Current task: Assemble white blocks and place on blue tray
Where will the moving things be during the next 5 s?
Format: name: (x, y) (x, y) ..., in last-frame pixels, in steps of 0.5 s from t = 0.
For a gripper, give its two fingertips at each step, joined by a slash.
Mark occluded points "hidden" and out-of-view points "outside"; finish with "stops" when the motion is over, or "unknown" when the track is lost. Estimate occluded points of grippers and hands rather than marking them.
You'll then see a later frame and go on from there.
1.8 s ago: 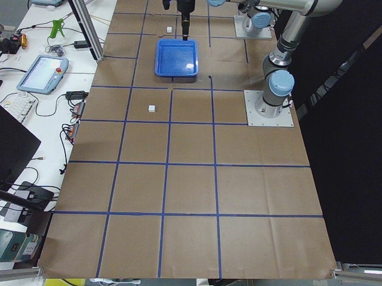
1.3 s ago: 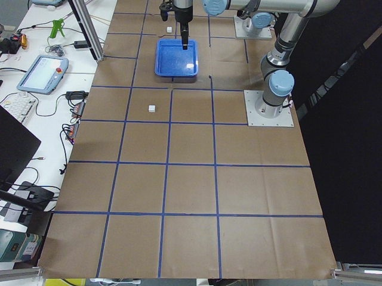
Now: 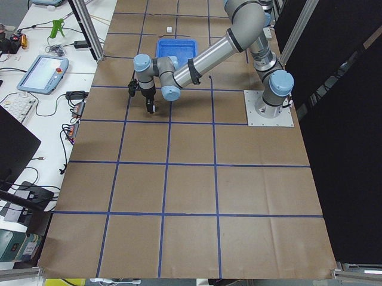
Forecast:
white block: (152, 108) (152, 106) (153, 103) (158, 90) (167, 71) (173, 59) (176, 59) (179, 59) stops
robot's left gripper: (153, 113)/(153, 101) (153, 113)/(153, 105) (152, 109)/(153, 104) (158, 88)/(161, 85) (166, 69)/(171, 68) (171, 58)/(176, 58) (178, 60)/(183, 61) (178, 60)/(185, 61) (174, 53)/(187, 54) (180, 34)/(194, 32) (186, 26)/(200, 21)
robot's right gripper: outside outside outside outside outside (172, 9)/(159, 9) (174, 21)/(162, 21) (176, 27)/(164, 28) (177, 30)/(165, 31) (175, 31)/(165, 31) (170, 31)/(166, 31)

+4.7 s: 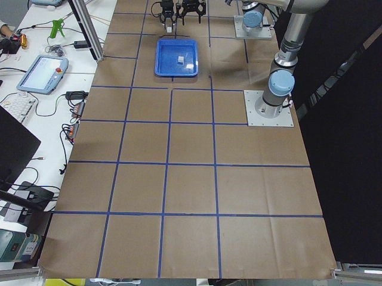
white block: (169, 29) (169, 26) (168, 23) (170, 25) (175, 36) (178, 48) (180, 52) stops
robot's left gripper: (184, 26)/(199, 24) (184, 30)/(197, 23) (185, 41)/(189, 30) (186, 43)/(187, 31) stops
robot's right gripper: (173, 31)/(166, 31) (169, 29)/(165, 29) (166, 22)/(162, 22) (173, 26)/(169, 26) (178, 39)/(173, 38) (181, 50)/(176, 49) (183, 54)/(179, 53) stops

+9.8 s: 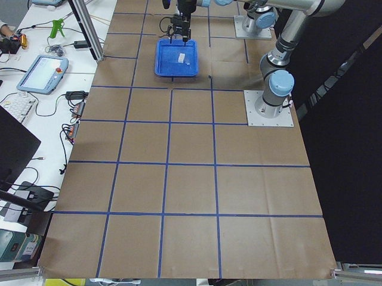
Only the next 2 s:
robot's right gripper: (184, 48)/(172, 46) (182, 27)/(170, 25) (178, 4)/outside outside outside

